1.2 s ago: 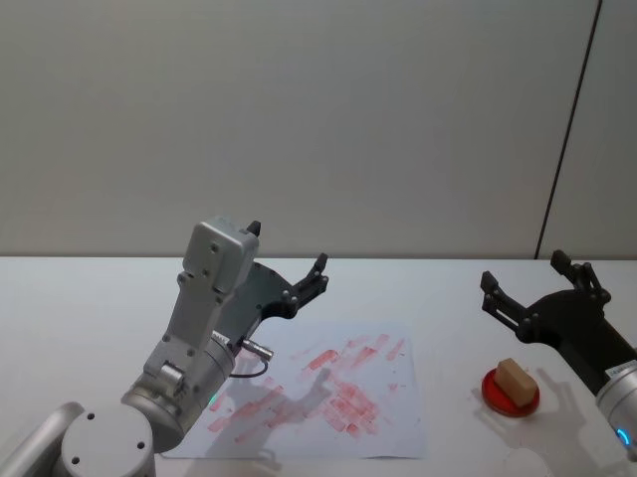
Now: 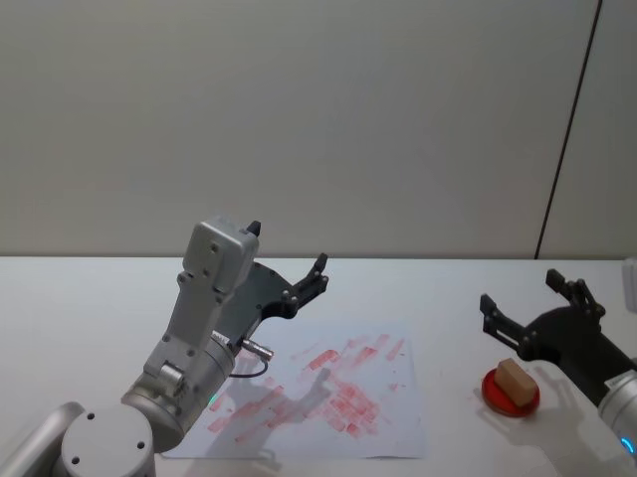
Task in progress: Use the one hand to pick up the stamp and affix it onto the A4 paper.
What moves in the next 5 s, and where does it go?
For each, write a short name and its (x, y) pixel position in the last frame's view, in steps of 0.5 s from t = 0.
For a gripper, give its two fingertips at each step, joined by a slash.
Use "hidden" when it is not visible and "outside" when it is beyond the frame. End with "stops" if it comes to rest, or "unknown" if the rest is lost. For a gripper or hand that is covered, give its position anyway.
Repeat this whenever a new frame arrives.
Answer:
wooden block stamp: (516, 383) (516, 383) (516, 383) (516, 383) (516, 379) (507, 375) (464, 372) (410, 385) (385, 400) (382, 412) (381, 416)
right gripper: (485, 298)/(552, 273) (489, 328)/(549, 303) (493, 358)/(545, 334) (498, 388)/(541, 364) (503, 380)/(532, 363) (499, 373)/(516, 362) (457, 373)/(473, 359) (404, 386)/(419, 370) (378, 401)/(393, 385) (373, 412)/(388, 396) (372, 416)/(387, 400)

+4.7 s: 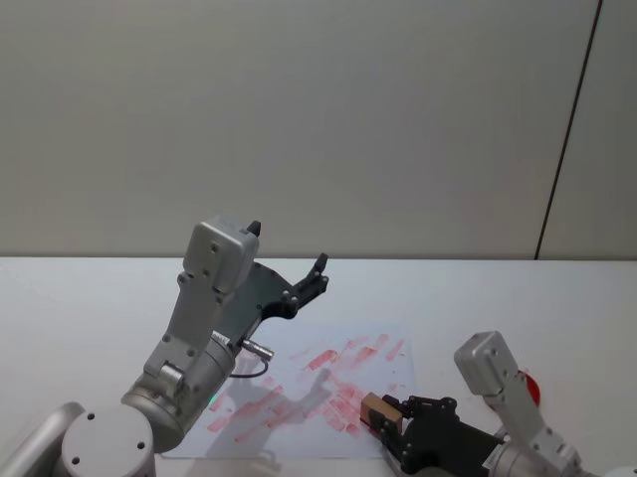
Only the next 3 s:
wooden block stamp: (381, 415) (380, 416) (413, 374) (453, 342) (485, 356) (510, 369) (518, 375)
right gripper: (372, 415)/(387, 399) (372, 416)/(387, 400) (405, 374)/(421, 359) (446, 342)/(463, 329) (476, 356)/(493, 343) (499, 368)/(517, 356) (507, 373)/(526, 359)

